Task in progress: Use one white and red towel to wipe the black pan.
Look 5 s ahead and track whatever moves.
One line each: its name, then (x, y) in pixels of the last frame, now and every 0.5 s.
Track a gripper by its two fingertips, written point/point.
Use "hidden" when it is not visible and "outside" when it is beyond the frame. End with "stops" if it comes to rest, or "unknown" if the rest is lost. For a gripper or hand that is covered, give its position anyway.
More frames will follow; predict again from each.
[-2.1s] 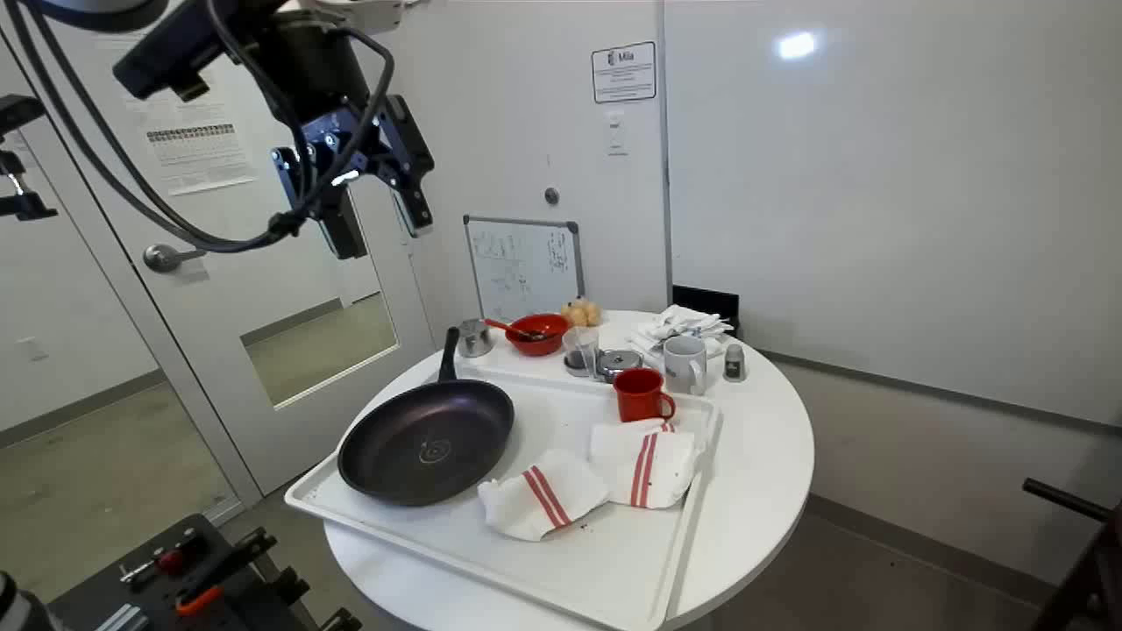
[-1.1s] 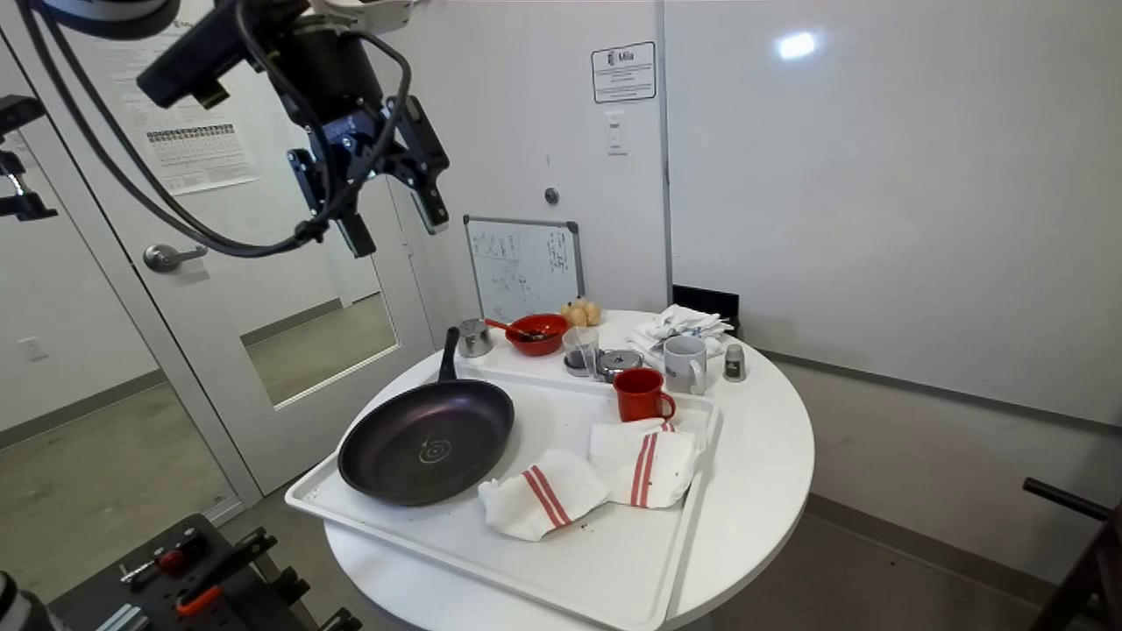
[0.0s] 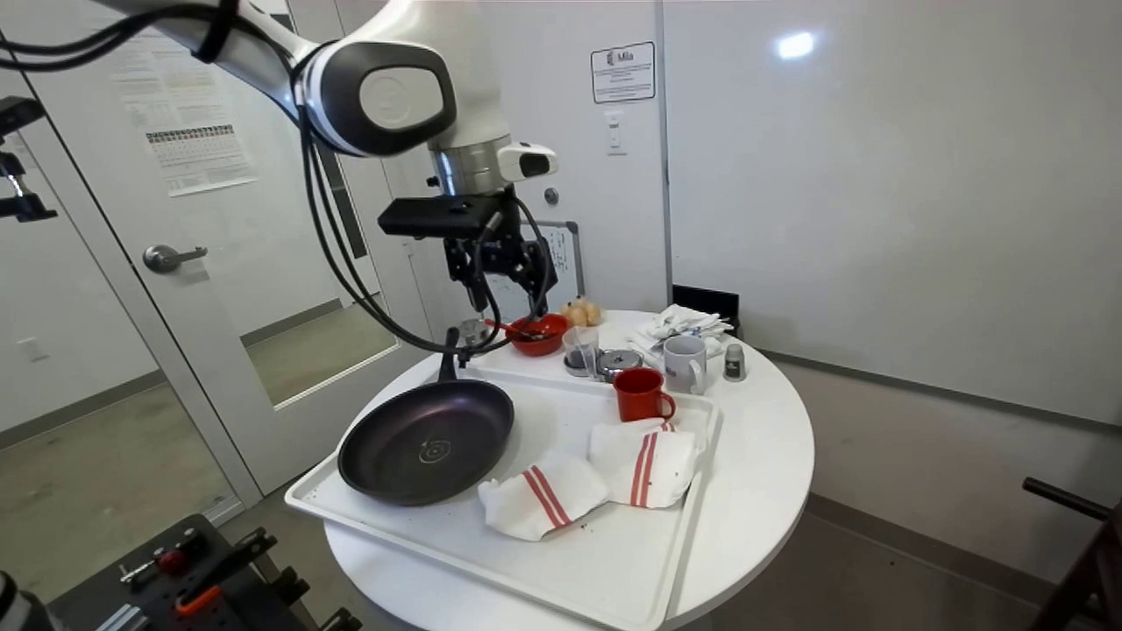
gripper: (540, 318)/(486, 311) (577, 321)/(530, 303) (615, 341)/(574, 317) (628, 365)/(590, 341) (634, 370)/(597, 347) (652, 413)/(619, 385) (649, 432)/(618, 403) (647, 446)/(617, 415) (649, 462)/(619, 430) (651, 475)/(622, 443) (659, 484)/(629, 450)

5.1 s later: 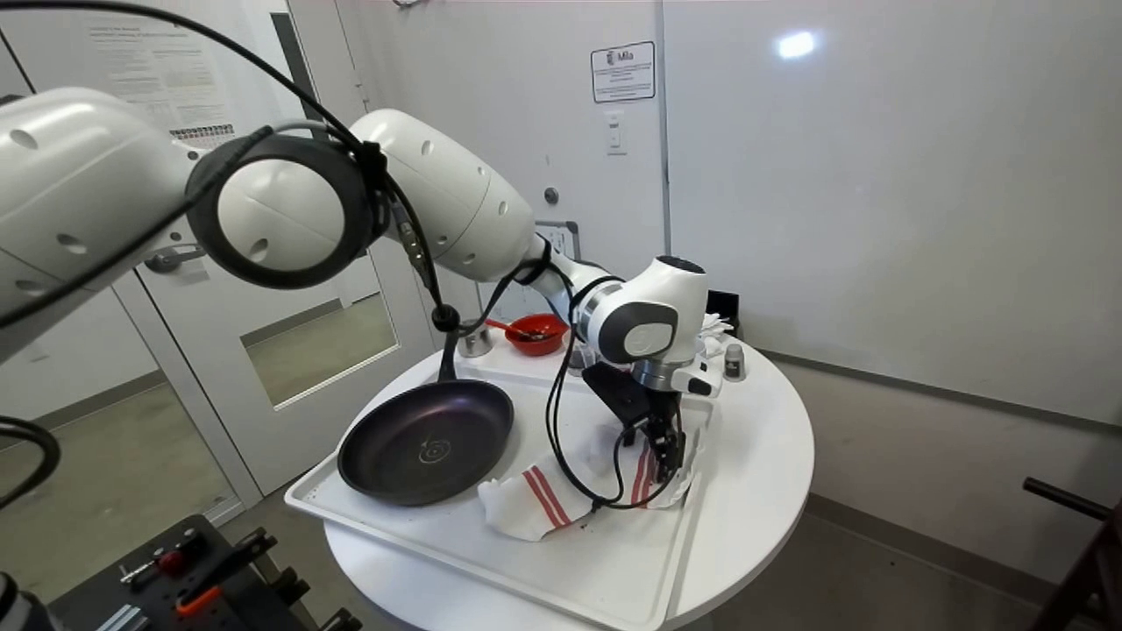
white towel with red stripes: (642, 463) (646, 460) (652, 454) (666, 434) (671, 400) (644, 366) (580, 341) (545, 338) (520, 341) (498, 352) (475, 380)
gripper: (659, 483)/(630, 450) (658, 473)/(642, 455) (653, 462)/(648, 456) (669, 443)/(663, 438) (679, 408)/(672, 403) (638, 371)/(630, 367) (574, 342)/(566, 341) (518, 340)/(510, 340) (514, 341)/(505, 341) (496, 350)/(488, 350) (472, 372)/(464, 371)

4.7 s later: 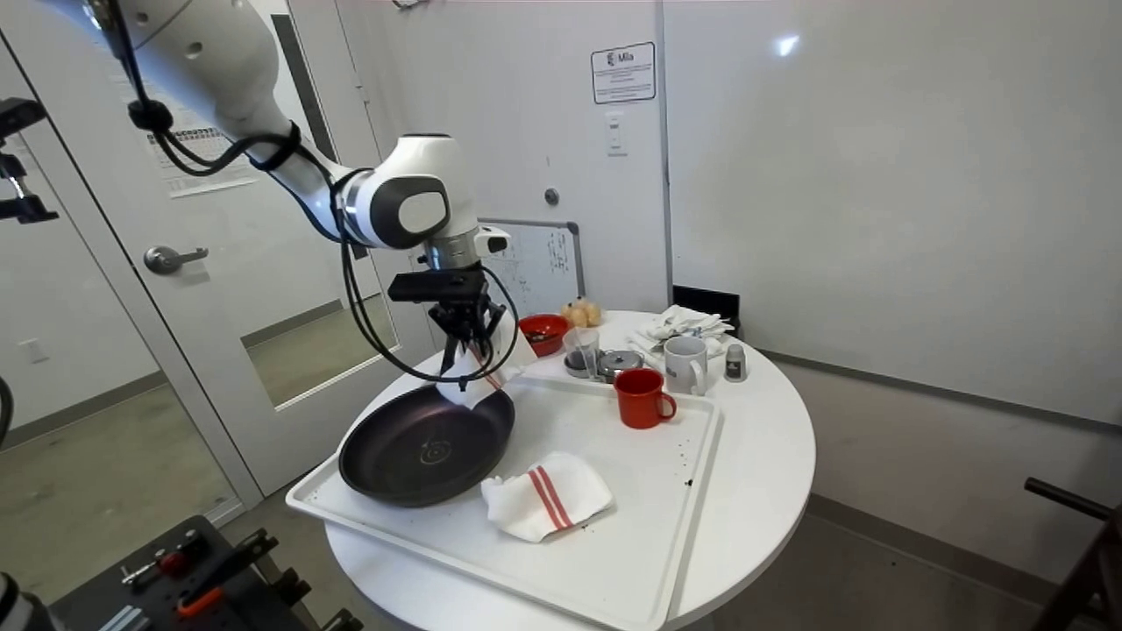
white towel with red stripes: (484, 363) (466, 395) (452, 424) (448, 446) (450, 447) (454, 443) (459, 440) (465, 440) (465, 440) (457, 438) (425, 432)
gripper: (483, 357)/(475, 357) (463, 388)/(455, 387) (451, 416)/(443, 414) (453, 444)/(445, 442) (463, 451)/(455, 449) (455, 432)/(447, 431) (469, 436)/(461, 434) (477, 436)/(470, 434) (477, 436)/(470, 434) (470, 434)/(463, 432) (434, 429)/(427, 429)

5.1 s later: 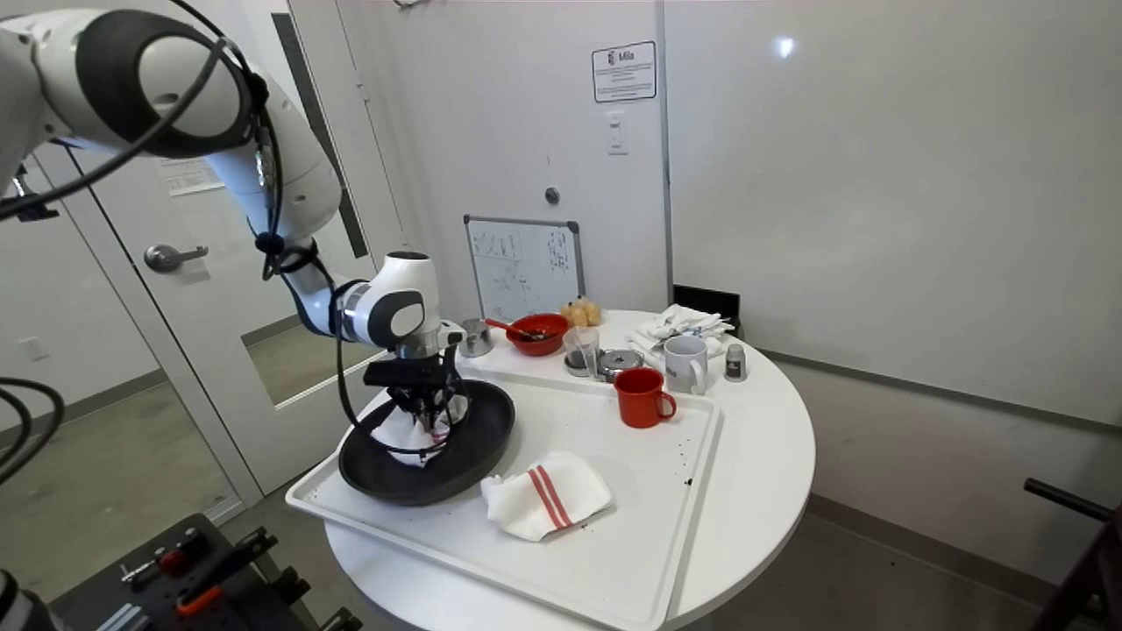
white towel with red stripes: (421, 431) (422, 433) (450, 441) (455, 442) (433, 438) (418, 437) (437, 449) (440, 456) (411, 460) (399, 462) (413, 464)
gripper: (430, 429)/(423, 429) (430, 431)/(423, 431) (470, 441)/(463, 440) (479, 445)/(471, 443) (435, 436)/(427, 436) (426, 436)/(418, 436) (451, 455)/(443, 454) (458, 465)/(451, 464) (414, 471)/(406, 470) (397, 473)/(389, 473) (420, 482)/(412, 481)

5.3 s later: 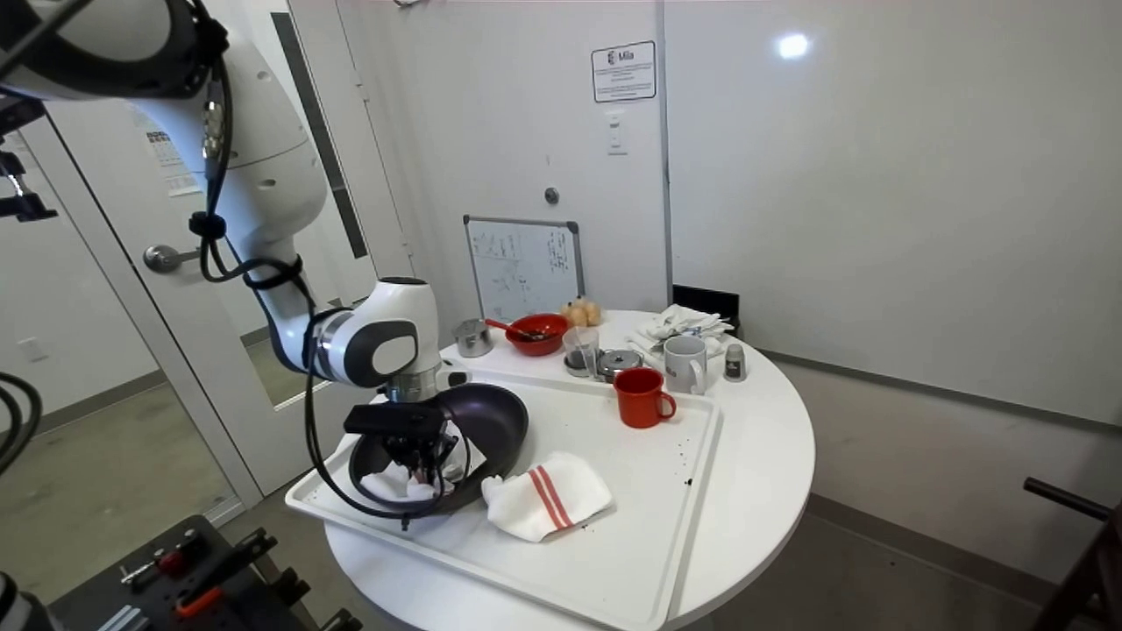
white towel with red stripes: (424, 464) (441, 463) (454, 461) (469, 446) (454, 431) (443, 442) (433, 456) (432, 457) (433, 456) (441, 456) (453, 456)
gripper: (429, 486)/(420, 485) (443, 484)/(435, 483) (460, 478)/(453, 478) (473, 459)/(466, 460) (460, 443)/(453, 444) (445, 442)/(438, 443) (437, 465)/(429, 466) (440, 474)/(432, 475) (432, 466)/(423, 467) (429, 461)/(421, 461) (444, 459)/(435, 457)

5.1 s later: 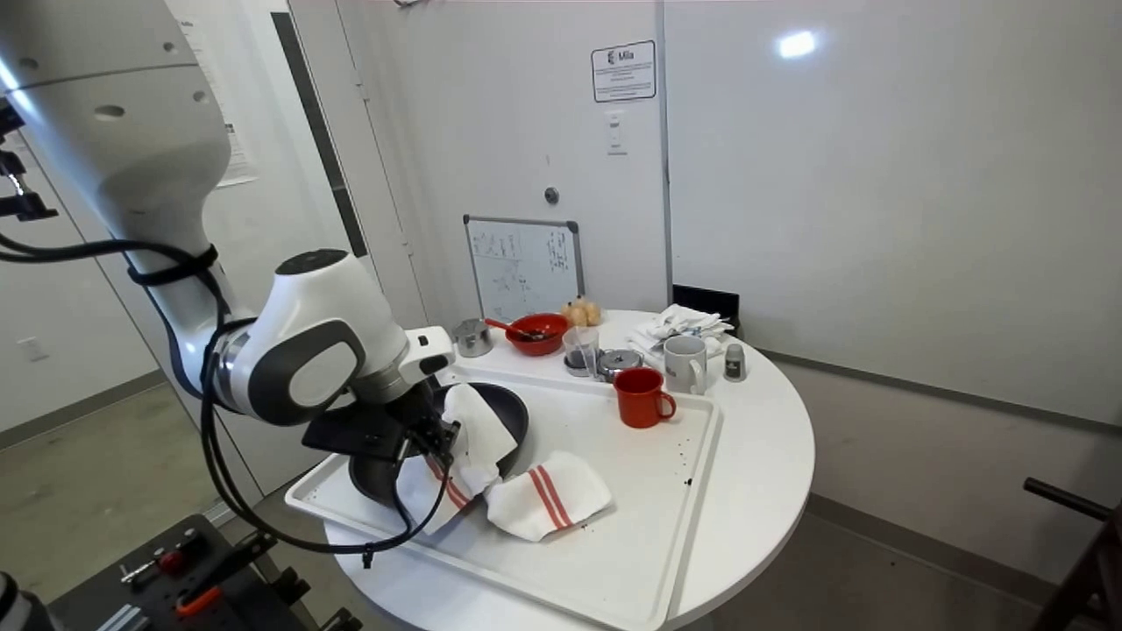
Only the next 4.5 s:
white towel with red stripes: (456, 456) (468, 464) (494, 468) (534, 468) (576, 472) (604, 486) (632, 499) (643, 507) stops
gripper: (447, 463)/(439, 462) (459, 473)/(450, 471) (462, 473)/(454, 471) (537, 466)/(529, 463) (575, 470)/(567, 466) (616, 494)/(608, 489) (634, 511)/(626, 505) (644, 510)/(620, 496) (641, 484)/(597, 461) (624, 470)/(581, 447)

